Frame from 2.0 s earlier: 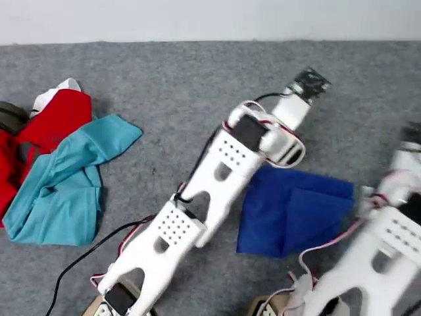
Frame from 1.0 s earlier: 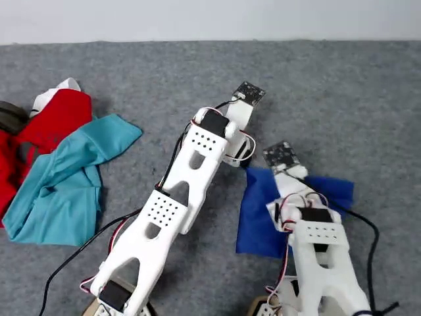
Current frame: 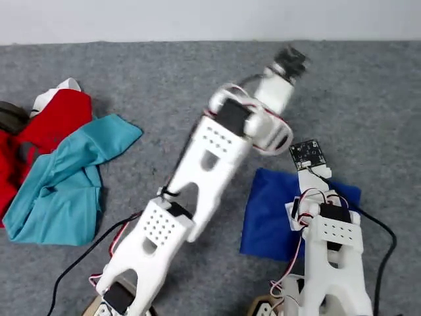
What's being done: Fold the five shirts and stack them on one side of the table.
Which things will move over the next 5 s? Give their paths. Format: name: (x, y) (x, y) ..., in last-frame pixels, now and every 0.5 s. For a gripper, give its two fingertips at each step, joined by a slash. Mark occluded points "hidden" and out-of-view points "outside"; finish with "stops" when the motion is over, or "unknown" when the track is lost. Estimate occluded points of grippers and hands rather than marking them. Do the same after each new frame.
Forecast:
folded blue shirt: (298, 218) (298, 218) (298, 218) (297, 217) (296, 216) (297, 215) (300, 211) (308, 184) (367, 182) (382, 193) (388, 197)
left gripper: (268, 146)/(275, 150) (263, 188)/(268, 190) (260, 189)/(266, 191) (254, 177)/(259, 179) (247, 165)/(252, 168) (237, 154)/(243, 157) (224, 145)/(230, 148) (224, 145)/(230, 148) (224, 145)/(230, 148) (224, 145)/(230, 148) (190, 121)/(202, 124)
right gripper: (299, 223)/(306, 221) (299, 223)/(306, 221) (300, 225)/(307, 223) (308, 226)/(315, 225) (315, 227)/(323, 226) (316, 218)/(324, 215) (308, 196)/(314, 184) (317, 168)/(321, 165) (384, 175)/(388, 172) outside (405, 197)/(411, 188)

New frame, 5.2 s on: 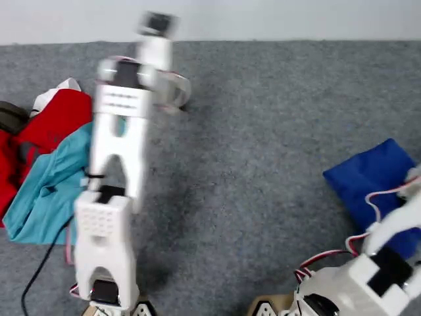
red shirt: (36, 146) (37, 146) (38, 146) (91, 151) (144, 156) (168, 158) (171, 159) (170, 159) (171, 159) (206, 138) (279, 126)
teal shirt: (68, 184) (68, 184) (68, 183) (95, 185) (121, 187) (135, 189) (138, 190) (138, 190) (140, 189) (148, 188) (155, 187)
left gripper: (168, 105)/(184, 109) (104, 138)/(122, 141) (41, 170)/(59, 174) (117, 168)/(130, 171) (193, 165)/(201, 169) (170, 146)/(185, 150) (107, 142)/(129, 145) (83, 175)/(98, 178) (73, 199)/(84, 202) (89, 201)/(98, 204) (136, 190)/(147, 194)
right gripper: (405, 197)/(411, 188) (364, 193)/(371, 181) (324, 188)/(331, 174) (324, 188)/(331, 174) (324, 188)/(331, 174) (324, 188)/(331, 174) (296, 187)/(305, 173) (226, 185)/(240, 170) (189, 172)/(201, 161) (231, 131)/(236, 127) (307, 114)/(311, 111)

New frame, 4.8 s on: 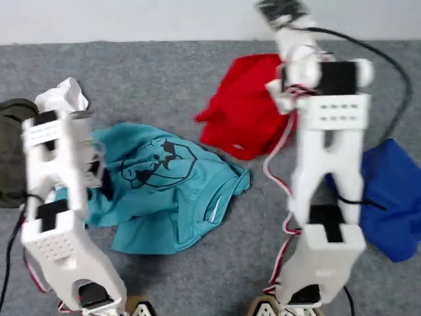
red shirt: (257, 109) (312, 151) (313, 156) (303, 157) (257, 157) (143, 155) (189, 191) (226, 190) (232, 190) stops
teal shirt: (155, 187) (155, 187) (145, 183) (66, 170) (36, 183) stops
white shirt: (59, 148) (59, 148) (59, 148) (49, 138) (45, 138) stops
dark olive shirt: (28, 155) (28, 155) (28, 155) hidden (8, 142) (8, 142) hidden hidden (8, 142) stops
left gripper: (102, 196)/(111, 199) (187, 181)/(201, 187) (193, 181)/(200, 184) (46, 168)/(54, 170) outside (8, 135)/(20, 132) (56, 135)/(66, 134) (61, 144)/(71, 144) (117, 183)/(130, 187) (146, 223)/(159, 235) (161, 238)/(175, 255)
right gripper: (282, 95)/(286, 92) (344, 142)/(349, 138) (344, 150)/(349, 147) (326, 150)/(331, 147) (253, 148)/(258, 145) (162, 142)/(167, 137) (242, 171)/(247, 168) (303, 182)/(308, 179) (312, 194)/(316, 191) (310, 199)/(314, 196) (309, 201)/(313, 197)

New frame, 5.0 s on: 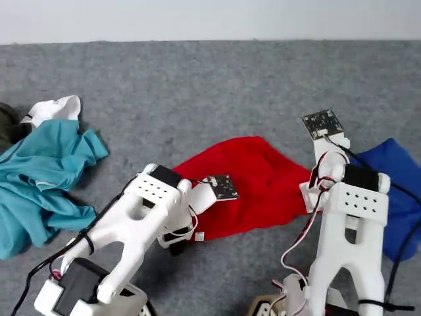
red shirt: (234, 191) (234, 191) (234, 191) (234, 190) (235, 189) (241, 179) (234, 170) (236, 172) (237, 182) stops
left gripper: (161, 238)/(175, 255) (162, 240)/(176, 257) (163, 241)/(176, 258) (164, 238)/(173, 249) (166, 236)/(171, 240) (165, 202)/(169, 206) (149, 171)/(153, 175) (144, 158)/(148, 162) (139, 174)/(143, 178) (141, 188)/(145, 192) (141, 188)/(145, 192)
right gripper: (309, 201)/(313, 197) (309, 202)/(312, 199) (309, 202)/(312, 199) (309, 202)/(312, 199) (309, 202)/(312, 199) (312, 181)/(317, 178) (318, 164)/(324, 163) (313, 198)/(319, 194) (312, 214)/(321, 197) (289, 209)/(304, 196) (287, 212)/(301, 199)

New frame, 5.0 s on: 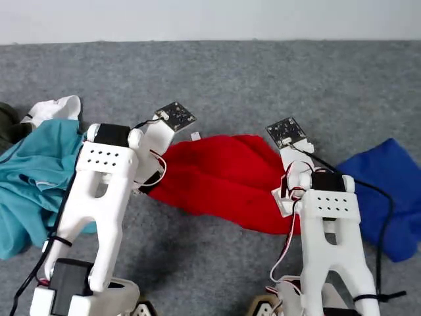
red shirt: (237, 184) (237, 184) (237, 184) (236, 182) (232, 163) (227, 113) (230, 82) (238, 107) (230, 115) (223, 127) (220, 151)
left gripper: (141, 188)/(145, 192) (141, 188)/(145, 192) (141, 188)/(145, 192) (142, 186)/(146, 190) (142, 156)/(146, 160) (133, 57)/(139, 60) (96, 9)/(103, 12) (49, 23)/(59, 27) (78, 31)/(86, 35) (104, 47)/(109, 50) (116, 92)/(121, 94)
right gripper: (287, 212)/(301, 199) (292, 211)/(306, 197) (292, 219)/(303, 209) (295, 207)/(300, 204) (306, 146)/(311, 143) (331, 48)/(337, 45) (369, 9)/(379, 6) (405, 31)/(413, 25) (374, 23)/(382, 18) (343, 26)/(349, 23) (307, 78)/(312, 75)

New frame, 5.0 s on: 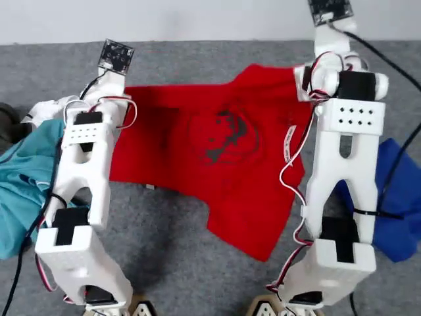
red shirt: (220, 151) (217, 171) (217, 176) (216, 177) (215, 178) (215, 178) (215, 178) (218, 178) stops
left gripper: (116, 92)/(121, 94) (104, 135)/(119, 133) (100, 156)/(113, 152) (102, 165)/(115, 161) (97, 155)/(109, 154) (111, 134)/(122, 135) (129, 128)/(138, 129) (134, 128)/(141, 130) (134, 127)/(141, 128) (122, 132)/(129, 134) (113, 159)/(122, 161)
right gripper: (307, 78)/(312, 75) (297, 149)/(303, 145) (280, 208)/(286, 203) (280, 226)/(288, 219) (294, 210)/(303, 201) (295, 171)/(303, 164) (285, 157)/(291, 153) (296, 162)/(302, 159) (309, 163)/(314, 161) (271, 193)/(277, 187) (255, 245)/(267, 248)

